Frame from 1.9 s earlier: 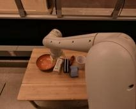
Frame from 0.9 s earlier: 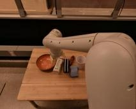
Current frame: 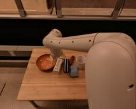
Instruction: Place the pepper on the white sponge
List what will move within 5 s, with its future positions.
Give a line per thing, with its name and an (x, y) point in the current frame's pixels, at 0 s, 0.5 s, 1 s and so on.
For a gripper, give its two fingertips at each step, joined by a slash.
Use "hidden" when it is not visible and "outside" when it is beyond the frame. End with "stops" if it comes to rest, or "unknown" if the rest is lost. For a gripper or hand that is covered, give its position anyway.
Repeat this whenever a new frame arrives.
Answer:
dark red pepper: (72, 60) (72, 60) (72, 60) (72, 60) (72, 60) (72, 60) (72, 61) (75, 61) (75, 61) (75, 61) (76, 60)
robot's right gripper: (53, 64)/(63, 57) (55, 57)/(64, 52) (64, 51)/(74, 48) (71, 51)/(81, 51) (70, 55)/(79, 54) (70, 57)/(80, 55) (71, 58)/(81, 56) (70, 59)/(79, 58) (69, 60)/(78, 58) (73, 60)/(78, 60) (75, 57)/(75, 57)

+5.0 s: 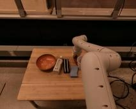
dark red pepper: (76, 60) (71, 54) (71, 57) (73, 63) (75, 68) (74, 68) (73, 68) (73, 69) (74, 69) (74, 69) (73, 70)
clear plastic cup: (82, 62) (82, 62) (82, 63) (86, 63) (88, 63) (85, 59) (87, 57) hidden hidden hidden hidden
robot's right gripper: (75, 57)/(75, 57) (70, 52)/(71, 52) (69, 55)/(70, 55) (76, 61)/(77, 61) (73, 67)/(74, 67) (72, 67)/(73, 66) (72, 67)/(73, 66) (72, 67)/(73, 66) (72, 66)/(73, 66) (69, 67)/(76, 66) (66, 67)/(79, 65)

